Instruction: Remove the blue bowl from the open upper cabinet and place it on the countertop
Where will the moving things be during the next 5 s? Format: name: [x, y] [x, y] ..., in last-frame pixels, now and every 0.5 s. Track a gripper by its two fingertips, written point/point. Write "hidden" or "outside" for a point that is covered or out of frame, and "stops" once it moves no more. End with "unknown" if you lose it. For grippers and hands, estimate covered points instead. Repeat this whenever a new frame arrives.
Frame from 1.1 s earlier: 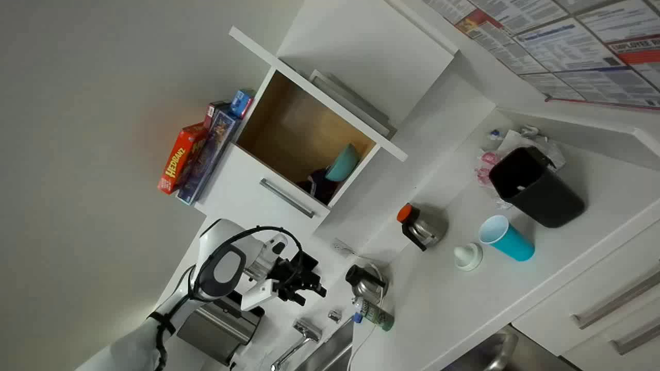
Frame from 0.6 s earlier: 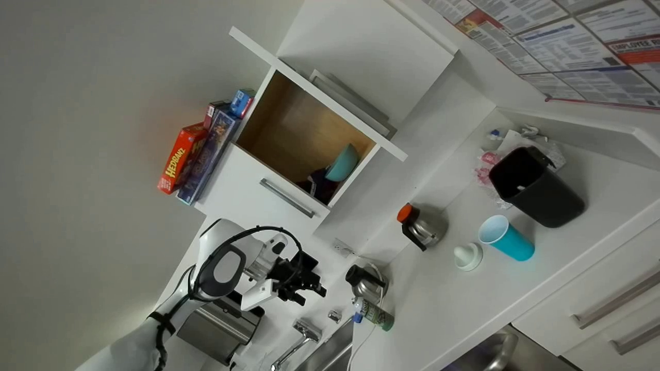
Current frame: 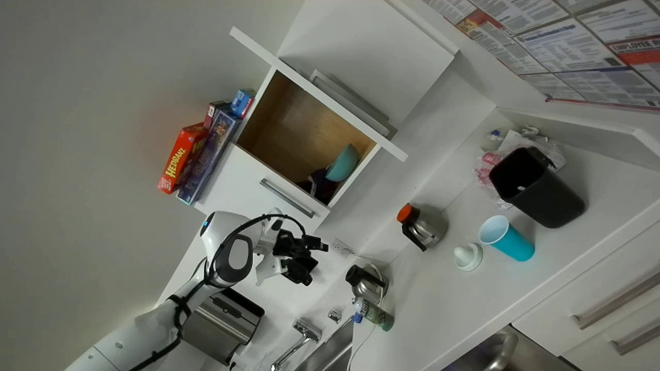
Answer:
gripper: [327, 248]/[311, 254] [314, 206]/[300, 207] [315, 203]/[300, 204] [324, 190]/[309, 186] [328, 182]/[315, 174] [321, 178]/[311, 168] [332, 175]/[323, 164] [339, 176]/[330, 165] [340, 178]/[331, 167] [341, 177]/[335, 170] [339, 174]/[339, 174]

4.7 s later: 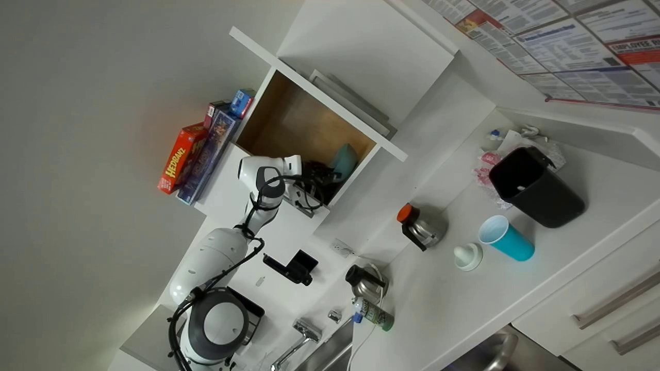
blue bowl: [342, 163] [333, 164] [324, 166] [332, 179] [342, 195] [352, 210] [365, 234] [376, 253] [390, 272] [406, 285] [413, 287]
gripper: [340, 175]/[337, 171] [338, 175]/[338, 174] [328, 173]/[327, 173] [319, 169]/[319, 168] [330, 189]/[330, 188] [357, 216]/[357, 216] [378, 257]/[378, 256] [379, 257]/[379, 256] [398, 282]/[397, 282] [418, 295]/[417, 294] [425, 295]/[424, 295]

